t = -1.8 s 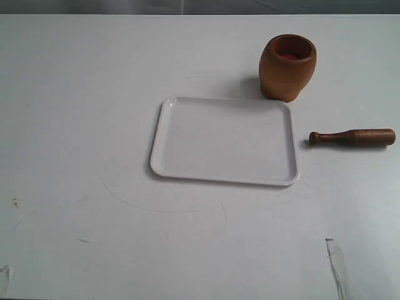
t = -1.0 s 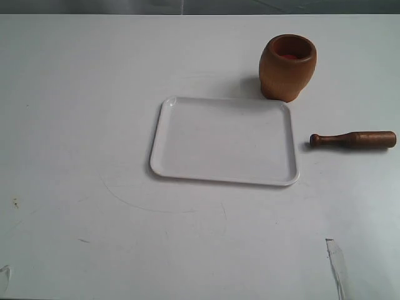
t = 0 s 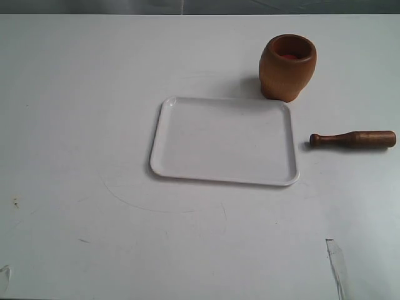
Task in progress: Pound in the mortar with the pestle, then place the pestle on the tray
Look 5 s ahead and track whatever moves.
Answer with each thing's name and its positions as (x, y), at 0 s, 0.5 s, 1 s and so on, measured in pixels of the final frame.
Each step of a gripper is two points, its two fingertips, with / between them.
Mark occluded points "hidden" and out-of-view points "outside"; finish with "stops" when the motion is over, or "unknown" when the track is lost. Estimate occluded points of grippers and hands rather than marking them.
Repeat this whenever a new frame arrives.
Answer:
brown wooden pestle: (354, 139) (354, 139) (354, 139) (354, 139) (354, 139) (354, 139) (354, 139) (355, 140) (359, 129) (360, 56) (343, 6)
robot's right gripper: outside outside outside outside (341, 129)/(341, 129) (341, 143)/(341, 133) (331, 147)/(331, 119) (327, 151)/(327, 129) (327, 143)/(329, 134) (331, 25)/(340, 14) outside

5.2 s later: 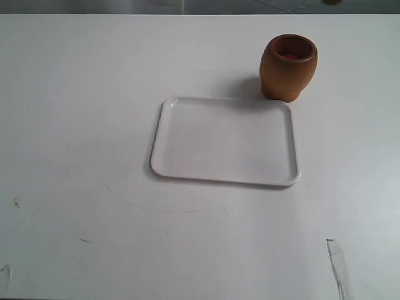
brown wooden pestle: (332, 2) (282, 2) (290, 13) (295, 31) (299, 11) hidden hidden hidden (297, 24) (301, 14) hidden
robot's right gripper: outside outside outside (287, 10)/(298, 8) outside outside outside outside (287, 11)/(298, 9) outside outside

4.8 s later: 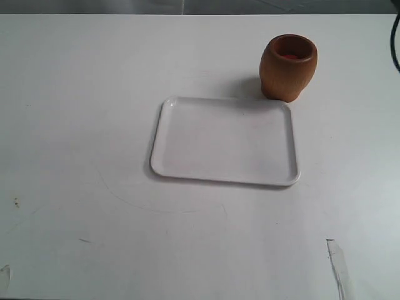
brown wooden pestle: hidden (289, 31) (290, 26) (252, 64) (245, 96) (239, 128) (231, 147) (220, 159) (218, 158) stops
robot's right gripper: outside (278, 10)/(289, 7) outside (226, 38)/(233, 30) (205, 117)/(212, 111) (210, 125)/(219, 119) (209, 73)/(216, 68) outside outside outside outside

